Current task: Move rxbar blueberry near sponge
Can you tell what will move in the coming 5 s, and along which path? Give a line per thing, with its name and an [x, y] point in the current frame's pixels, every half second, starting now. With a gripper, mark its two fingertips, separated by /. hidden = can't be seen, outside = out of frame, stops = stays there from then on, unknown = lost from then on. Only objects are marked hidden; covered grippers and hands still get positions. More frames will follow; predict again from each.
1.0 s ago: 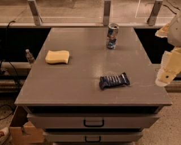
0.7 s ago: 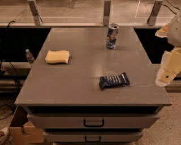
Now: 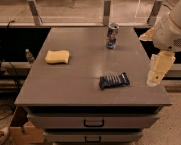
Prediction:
dark blue snack bar: [114, 81] [114, 81] [114, 81] [114, 81] [114, 81] [114, 81] [114, 81] [114, 81] [115, 82] [116, 79] [118, 69]
robot gripper: [139, 39]/[151, 85] [133, 43]/[145, 87] [126, 48]/[139, 89] [122, 51]/[135, 92] [117, 55]/[130, 94] [114, 57]/[128, 96] [111, 63]/[123, 94] [112, 73]/[118, 89] [112, 76]/[116, 86] [113, 73]/[117, 83] [115, 64]/[119, 74]

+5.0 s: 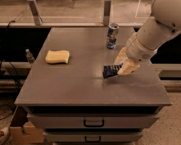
dark blue snack bar: [118, 69] [117, 65] [116, 66] [104, 57] [91, 46] [81, 49] [77, 51] [75, 53] [73, 55] [73, 62] [72, 62]
robot gripper: [115, 64]/[119, 74] [115, 62]/[117, 67] [115, 63]/[117, 65] [103, 54]/[105, 56] [89, 43]/[91, 45] [80, 45]/[82, 48] [76, 47]/[78, 50] [74, 49]/[76, 51] [72, 51]/[74, 53] [67, 43]/[80, 62] [65, 37]/[85, 65]

